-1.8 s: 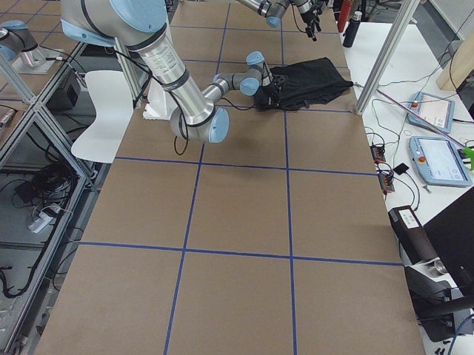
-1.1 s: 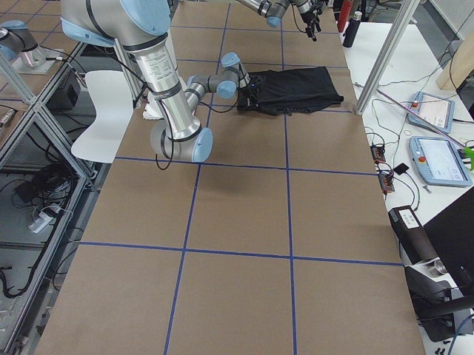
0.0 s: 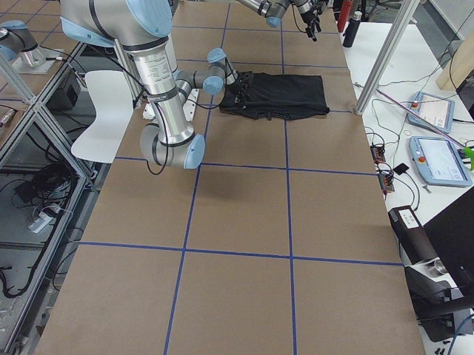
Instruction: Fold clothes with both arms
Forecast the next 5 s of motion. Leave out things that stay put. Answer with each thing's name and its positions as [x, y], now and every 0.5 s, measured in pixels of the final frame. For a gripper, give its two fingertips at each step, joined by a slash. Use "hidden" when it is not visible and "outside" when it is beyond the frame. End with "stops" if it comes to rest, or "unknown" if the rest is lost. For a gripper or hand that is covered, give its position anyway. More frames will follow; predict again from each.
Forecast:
robot's right gripper: [249, 102]/[247, 109] [270, 89]/[267, 100] [288, 88]/[286, 96] [291, 91]/[291, 98] [288, 98]/[289, 104] [285, 102]/[286, 108] [286, 106]/[288, 110] [288, 109]/[291, 112] [291, 112]/[294, 116] [282, 94]/[283, 100] [259, 96]/[258, 101]

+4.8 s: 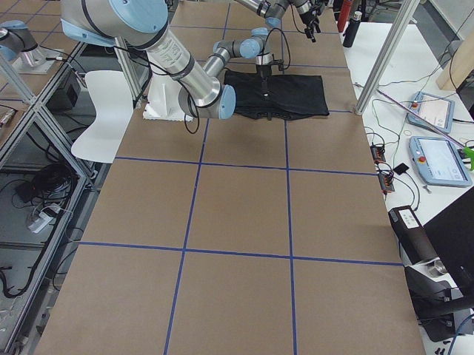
robot's left gripper: [318, 34]/[314, 43] [318, 34]/[314, 43] [319, 34]/[314, 43] [319, 34]/[314, 43] [318, 35]/[314, 43] [298, 44]/[296, 49] [267, 52]/[264, 54] [243, 61]/[241, 64] [234, 68]/[233, 71] [232, 71]/[231, 74] [229, 73]/[228, 75]
robot's right gripper: [267, 94]/[266, 100] [254, 99]/[253, 102] [251, 104]/[250, 107] [249, 113]/[249, 116] [250, 106]/[251, 111] [253, 92]/[253, 103] [253, 93]/[253, 107] [252, 99]/[252, 113] stops

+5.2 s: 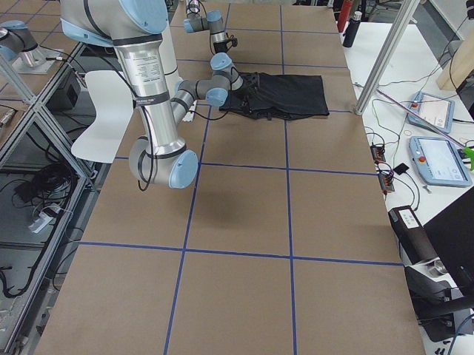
robot's right gripper: [251, 99]/[252, 114] [251, 99]/[251, 114] [246, 101]/[245, 116] [246, 103]/[242, 115] [247, 103]/[242, 114] [243, 105]/[238, 115] [241, 105]/[237, 114] [240, 107]/[237, 113] [239, 107]/[236, 113] [238, 107]/[236, 112] [237, 108]/[237, 109]

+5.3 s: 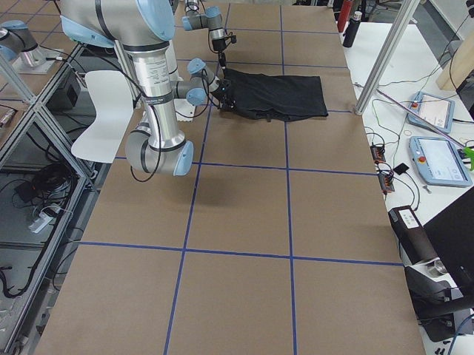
black T-shirt: [273, 95] [263, 96] [255, 96] [261, 97] [267, 98] [272, 99] [276, 101] stops
robot's left gripper: [224, 70]/[224, 70] [215, 55]/[215, 55] [221, 50]/[221, 50] [246, 56]/[246, 56] [266, 59]/[266, 59] [284, 66]/[284, 67] [293, 74]/[293, 75] [295, 77]/[294, 79] [299, 66]/[297, 73] [302, 53]/[297, 61] [302, 52]/[297, 60]
robot's right gripper: [231, 105]/[231, 105] [216, 98]/[215, 99] [222, 95]/[222, 95] [243, 92]/[243, 93] [264, 94]/[264, 95] [280, 100]/[280, 100] [287, 105]/[287, 105] [290, 110]/[290, 111] [300, 95]/[296, 104] [287, 84]/[283, 96] [275, 92]/[272, 100]

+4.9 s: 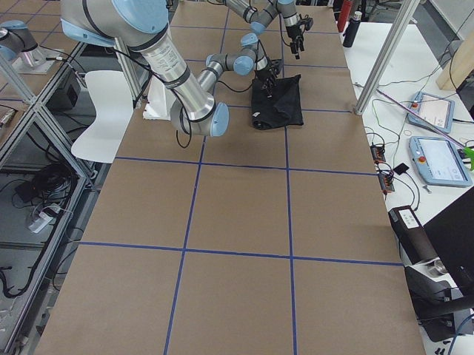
robot's left gripper: [302, 52]/[297, 60] [302, 52]/[297, 59] [301, 51]/[297, 59] [301, 50]/[296, 57] [296, 41]/[291, 49] [293, 16]/[287, 24] outside/[278, 2] outside outside outside outside
robot's right gripper: [275, 90]/[272, 100] [279, 102]/[278, 103] [303, 110]/[303, 110] [313, 107]/[313, 108] [308, 106]/[307, 114] [295, 124]/[297, 137] [281, 160]/[284, 177] [253, 209]/[256, 232] [228, 245]/[226, 272] [224, 252]/[219, 280] [221, 250]/[216, 278]

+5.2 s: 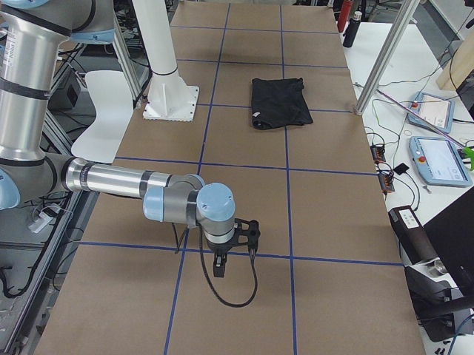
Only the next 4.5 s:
robot's right gripper: [225, 242]/[223, 269] [232, 230]/[233, 255] stops

